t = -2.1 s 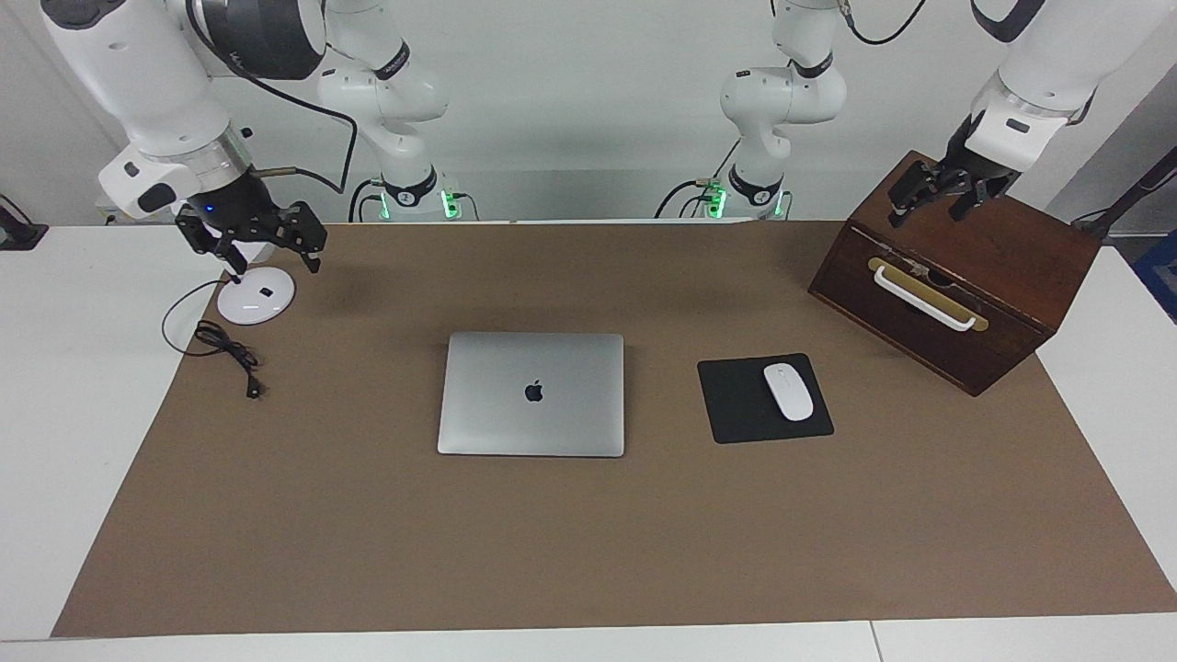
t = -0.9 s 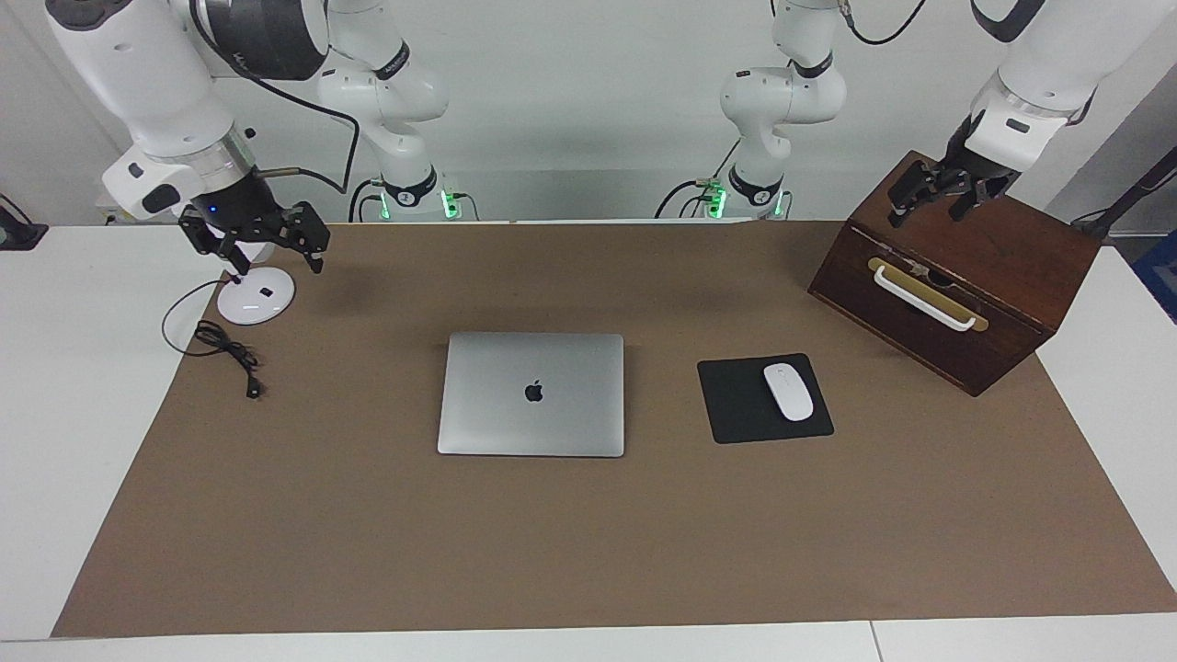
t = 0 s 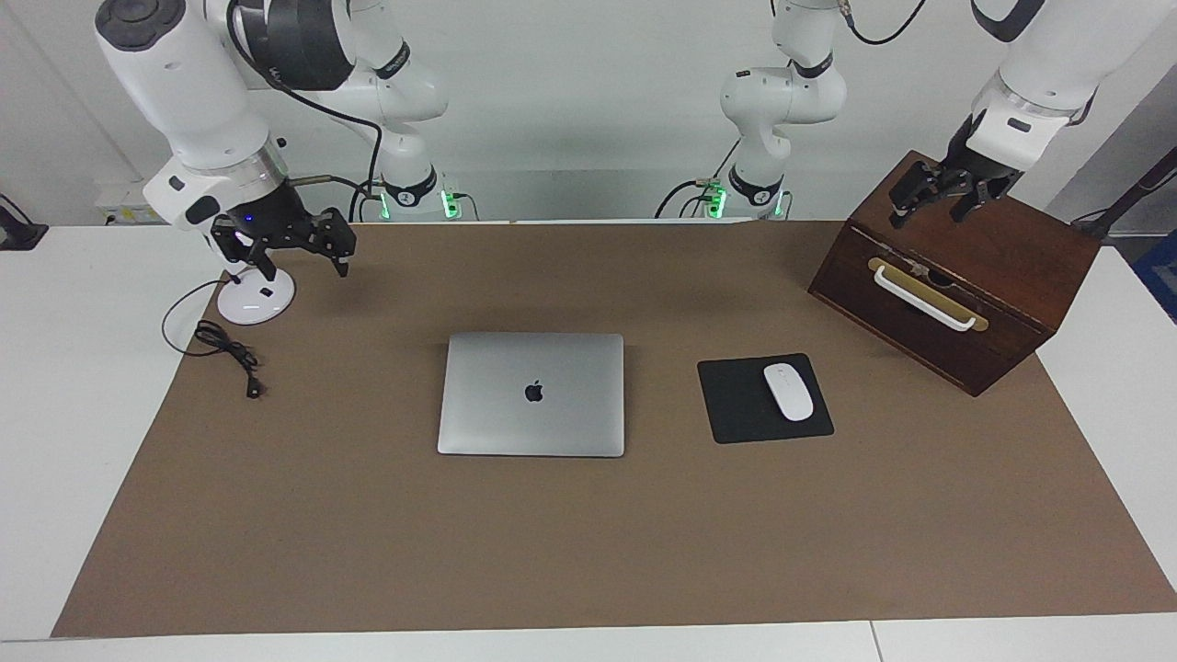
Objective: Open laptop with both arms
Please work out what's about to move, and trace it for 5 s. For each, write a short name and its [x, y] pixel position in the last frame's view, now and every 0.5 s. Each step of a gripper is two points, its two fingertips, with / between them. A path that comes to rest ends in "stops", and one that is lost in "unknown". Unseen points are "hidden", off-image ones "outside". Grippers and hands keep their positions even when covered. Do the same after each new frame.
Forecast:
robot's right gripper: [278, 276]/[344, 272] [305, 275]/[370, 262] [335, 279]/[396, 259] [393, 272]/[447, 245] [443, 278]/[487, 249] [467, 299]/[503, 272] [476, 313]/[508, 286] stops

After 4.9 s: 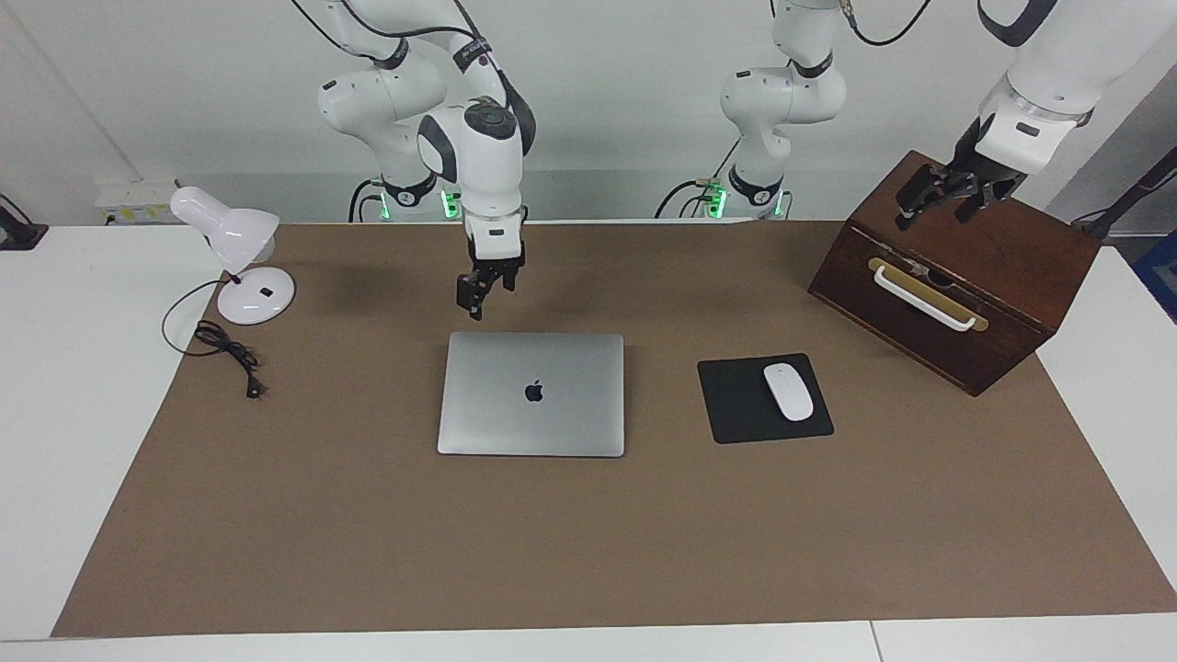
robot's left gripper: [905, 224]/[960, 216] [897, 227]/[946, 220] [925, 235]/[928, 235] [916, 270]/[916, 270] [861, 307]/[862, 307] [819, 350]/[819, 351] [785, 374]/[785, 374] [743, 359]/[743, 359] [680, 331]/[681, 332] [635, 324]/[636, 324] [620, 337]/[620, 337]

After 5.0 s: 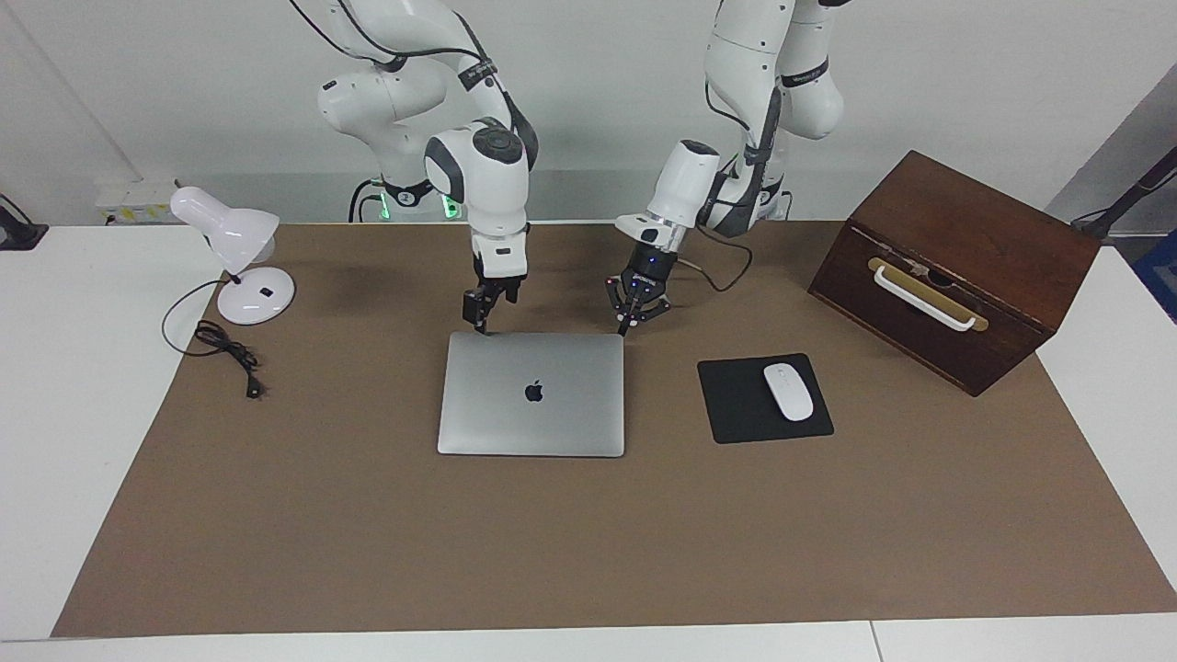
robot's left gripper: [620, 336]/[621, 337] [616, 347]/[617, 347] [612, 356]/[612, 356] stops
robot's right gripper: [482, 332]/[511, 304] [482, 332]/[511, 304] [482, 332]/[511, 304] [483, 332]/[511, 305] [488, 338]/[516, 310] [492, 344]/[520, 316] [494, 350]/[523, 323] [488, 360]/[517, 332] [491, 365]/[518, 335] [490, 364]/[517, 334] [468, 389]/[502, 357]

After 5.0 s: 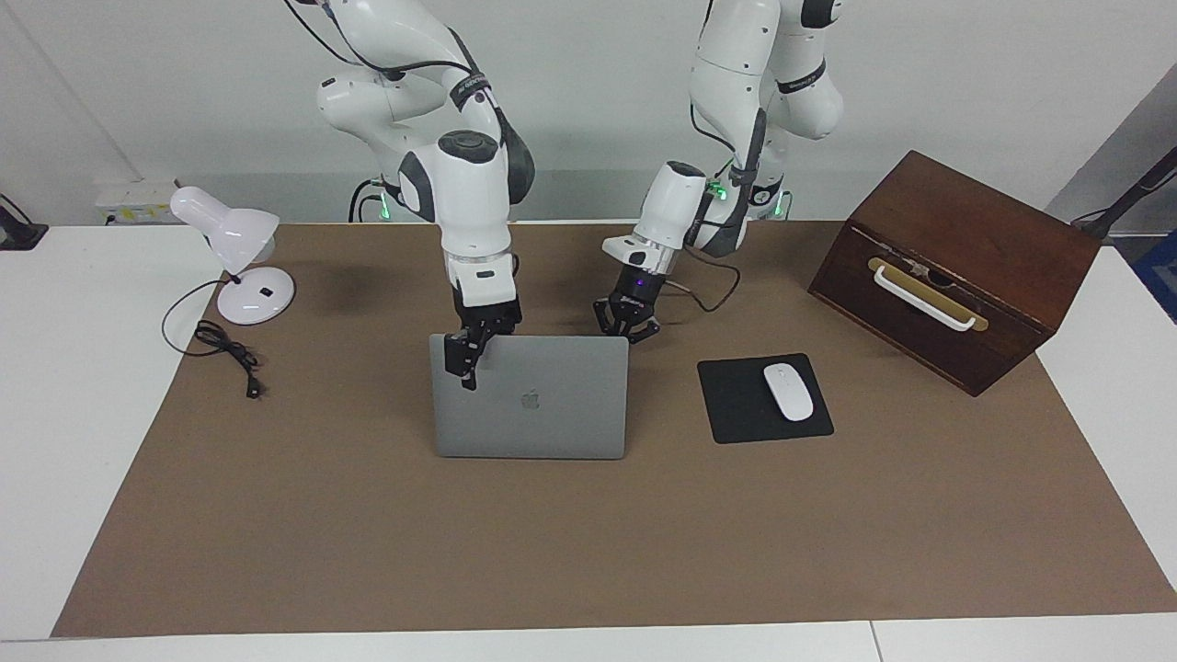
robot's left gripper: [609, 360]/[610, 360] [609, 360]/[610, 360] [609, 360]/[610, 360] [609, 360]/[610, 360] [609, 360]/[610, 360] [609, 360]/[610, 360] [610, 362]/[611, 362] [635, 385]/[636, 385] [682, 412]/[683, 412] [767, 406]/[767, 406] [841, 384]/[841, 384]
robot's right gripper: [468, 389]/[502, 358] [443, 393]/[482, 361] [410, 413]/[457, 380] [402, 433]/[451, 399] [400, 451]/[453, 415] [407, 438]/[460, 401] [395, 368]/[453, 334] [356, 309]/[420, 287] [315, 242]/[378, 235] [317, 245]/[380, 239] [295, 267]/[358, 264]

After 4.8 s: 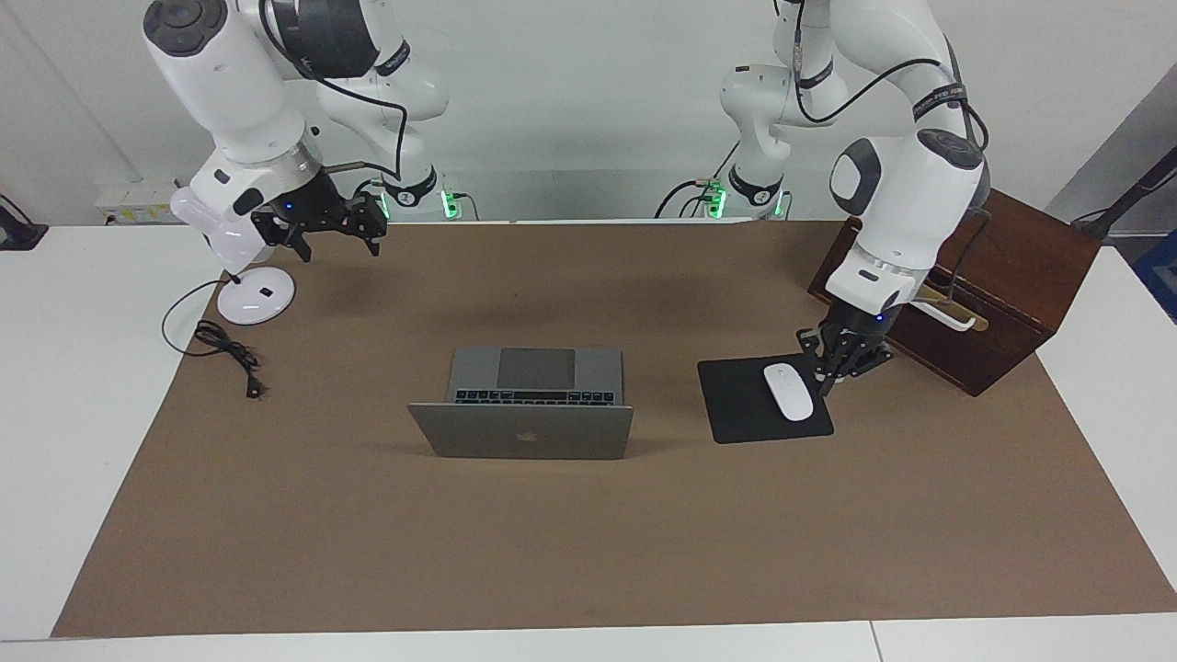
robot's left gripper: [824, 391]/[824, 391] [863, 361]/[892, 363] [892, 289]/[953, 290] [901, 217]/[961, 215] [906, 215]/[965, 209] [902, 215]/[962, 209] stops
robot's right gripper: [310, 257]/[373, 252] [281, 270]/[343, 269] [283, 262]/[345, 265] [269, 259]/[330, 265] [262, 264]/[323, 271] [257, 256]/[317, 263] stops

